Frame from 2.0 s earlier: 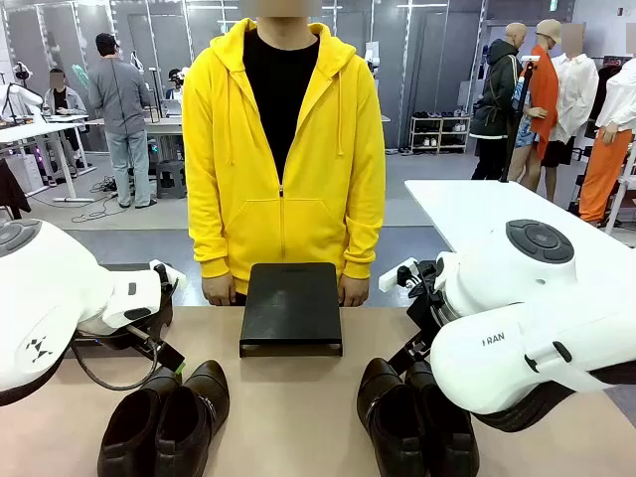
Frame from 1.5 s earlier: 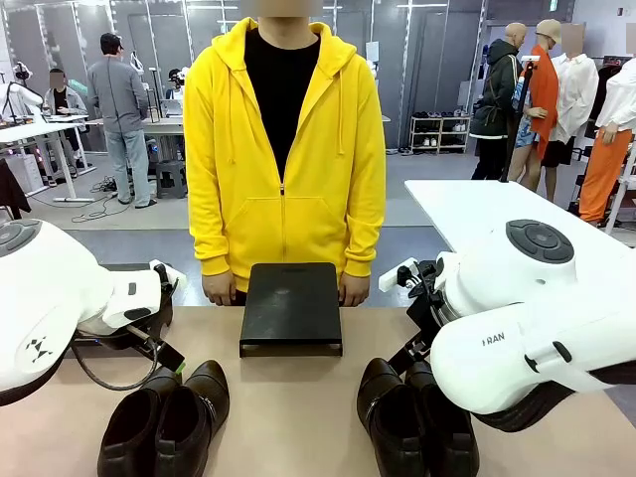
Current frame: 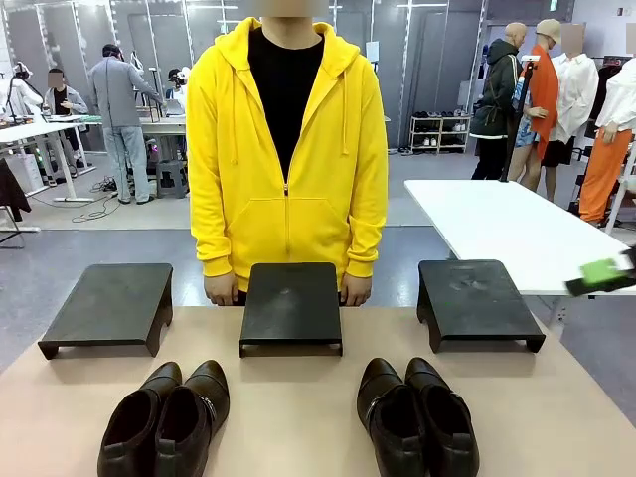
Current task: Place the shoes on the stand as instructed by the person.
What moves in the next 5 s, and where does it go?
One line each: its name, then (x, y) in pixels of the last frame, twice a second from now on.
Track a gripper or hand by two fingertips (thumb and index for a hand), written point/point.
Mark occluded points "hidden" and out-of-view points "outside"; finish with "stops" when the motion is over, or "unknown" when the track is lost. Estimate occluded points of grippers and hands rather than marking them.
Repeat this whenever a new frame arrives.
hand on the left: (236, 299)/(230, 308) (243, 297)/(238, 305) (241, 276)/(237, 285) (178, 222)/(159, 222) (159, 233)/(132, 245) (160, 245)/(132, 264) (164, 240)/(136, 257) (170, 236)/(140, 251) (173, 234)/(143, 250) stops
robot's left gripper: outside outside outside outside outside outside outside outside (122, 277)/(77, 293) (151, 349)/(90, 352) (169, 392)/(106, 398)
robot's right gripper: (579, 291)/(596, 274) outside outside stops

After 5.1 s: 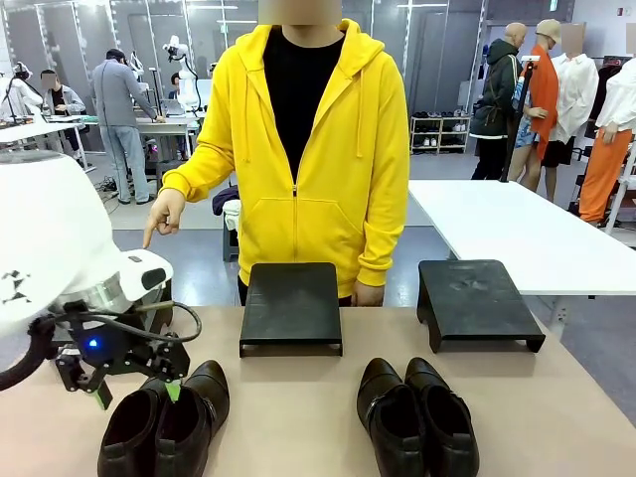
pair of black leather shoes: (164, 423) (164, 423) (164, 423) (164, 423) (164, 423) (157, 416) (115, 377) (74, 339) (75, 330) (74, 311) (77, 290)
hand on the left: (174, 232)/(145, 248) (174, 232)/(145, 248) (173, 232)/(146, 248) (173, 233)/(146, 247) (174, 231)/(148, 248) (174, 229)/(148, 248) (173, 227)/(146, 246) (172, 226)/(145, 243) (175, 223)/(148, 241) (178, 221)/(151, 237) (182, 218)/(154, 233)
robot's left gripper: (173, 395)/(110, 401) (187, 399)/(127, 406) (190, 413)/(132, 419) (165, 432)/(163, 433) (166, 433)/(157, 434) (162, 428)/(158, 428) (122, 373)/(117, 373) (67, 343)/(62, 343) (69, 349)/(65, 349) (68, 313)/(64, 313) (70, 295)/(66, 295)

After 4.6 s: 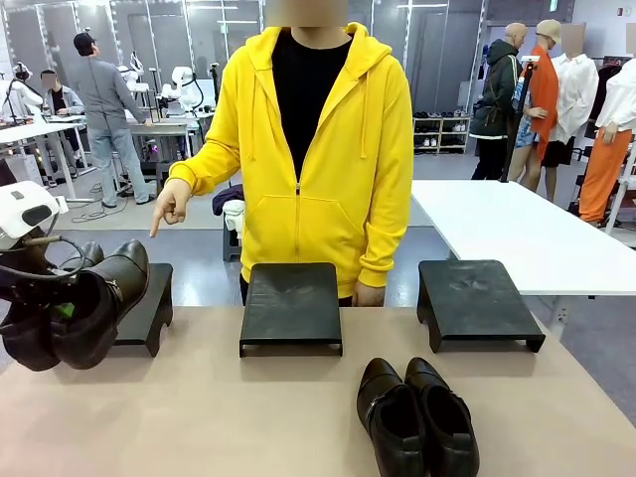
pair of black leather shoes: (74, 306) (78, 286) (93, 283) (97, 286) (100, 289) (101, 291) stops
hand on the left: (179, 221)/(152, 236) (183, 218)/(155, 233) (189, 217)/(162, 233) (186, 214)/(158, 229) (183, 211)/(154, 225) (183, 212)/(153, 226) (182, 214)/(153, 228) (189, 224)/(164, 237) (214, 266)/(205, 272) (232, 296)/(227, 303) (243, 301)/(237, 309)
robot's left gripper: (67, 310)/(63, 310) (72, 291)/(68, 291) (88, 289)/(84, 289) (95, 293)/(92, 293) (94, 296)/(91, 296) (94, 293)/(91, 294) (111, 285)/(73, 287) (112, 283)/(71, 285) stops

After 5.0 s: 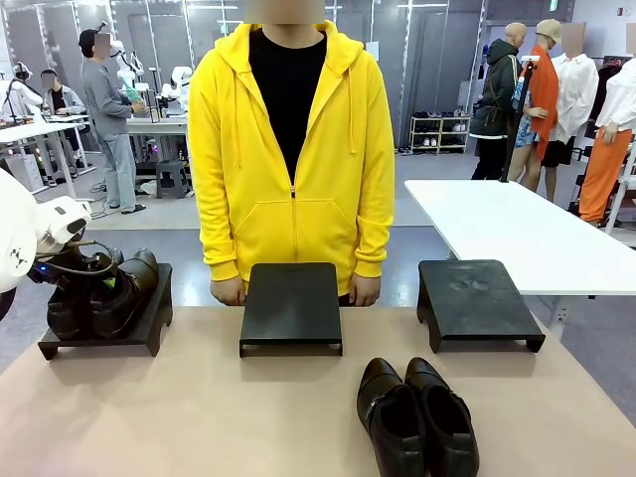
hand on the left: (243, 301)/(237, 309) (245, 302)/(240, 311) (245, 300)/(240, 309) (239, 300)/(234, 308) (232, 300)/(226, 308) (200, 260)/(191, 266) (184, 162)/(179, 179) (252, 233)/(261, 260) (255, 232)/(260, 259) (258, 232)/(258, 258) (260, 232)/(256, 256)
hand on the right: (352, 299)/(358, 308) (359, 296)/(361, 305) (357, 297)/(360, 306) (354, 298)/(358, 307) (350, 300)/(355, 309) (341, 299)/(347, 308) (336, 296)/(340, 304) (333, 293)/(338, 302) (338, 294)/(342, 303) (342, 294)/(346, 303) (347, 295)/(351, 304)
robot's left gripper: (110, 282)/(68, 284) (109, 278)/(66, 281) (24, 260)/outside outside outside outside stops
robot's right gripper: outside outside outside outside outside outside outside outside outside outside (570, 288)/(551, 260)

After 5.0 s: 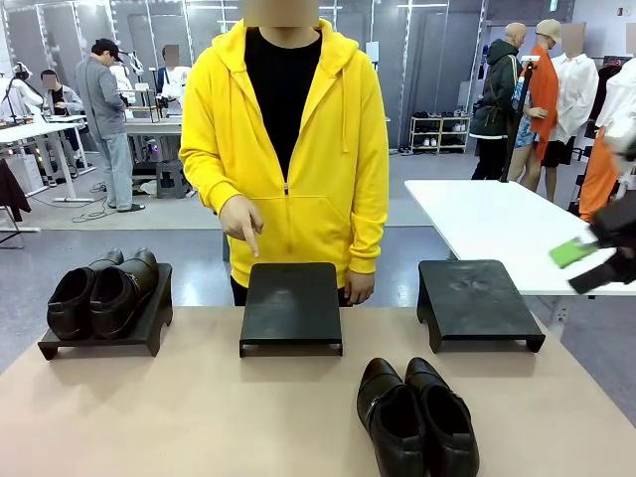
pair of black leather shoes: (418, 421) (418, 421) (418, 421) (418, 421) (418, 421) (418, 421) (417, 421) (415, 410) (417, 393) (421, 376) (426, 359)
hand on the left: (260, 232)/(256, 256) (263, 231)/(259, 256) (265, 231)/(261, 256) (266, 231)/(262, 255) (266, 231)/(262, 255) (266, 231)/(262, 256) (267, 232)/(263, 256) (268, 232)/(265, 256) (270, 231)/(267, 256) stops
robot's right gripper: (570, 288)/(551, 260) (486, 311)/(439, 299) (462, 374)/(406, 375) (453, 399)/(398, 404) (448, 417)/(395, 422) (422, 439)/(415, 439) (422, 443)/(414, 443) (422, 436)/(417, 437) (429, 377)/(424, 377) (434, 362)/(429, 362) (435, 368)/(431, 368)

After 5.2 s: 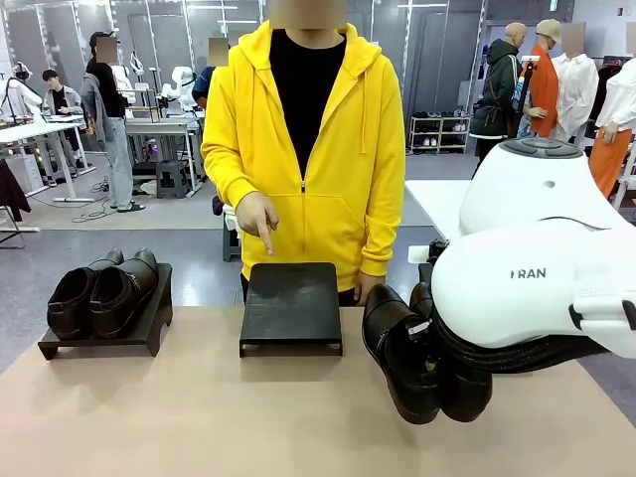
pair of black leather shoes: (427, 353) (375, 314) (333, 291) (296, 278) (288, 278) (288, 283) (288, 287) stops
hand on the left: (275, 229)/(271, 253) (278, 228)/(272, 253) (276, 226)/(270, 251) (270, 223)/(267, 248) (263, 214)/(266, 238) (257, 212)/(265, 235) (255, 213)/(264, 236) (257, 214)/(265, 238) (245, 238)/(249, 256) (231, 268)/(228, 279) (222, 285)/(216, 292)
hand on the right: (357, 297)/(361, 306) (362, 297)/(366, 306) (363, 297)/(366, 306) (359, 297)/(362, 305) (344, 297)/(347, 306) (337, 296)/(341, 305) stops
robot's right gripper: (436, 369)/(431, 369) (387, 333)/(382, 334) (335, 284)/(331, 284) (293, 293)/(289, 293) (289, 293)/(286, 293) (289, 297)/(286, 296) (290, 301)/(287, 301) (304, 298)/(275, 297) (306, 294)/(272, 292) stops

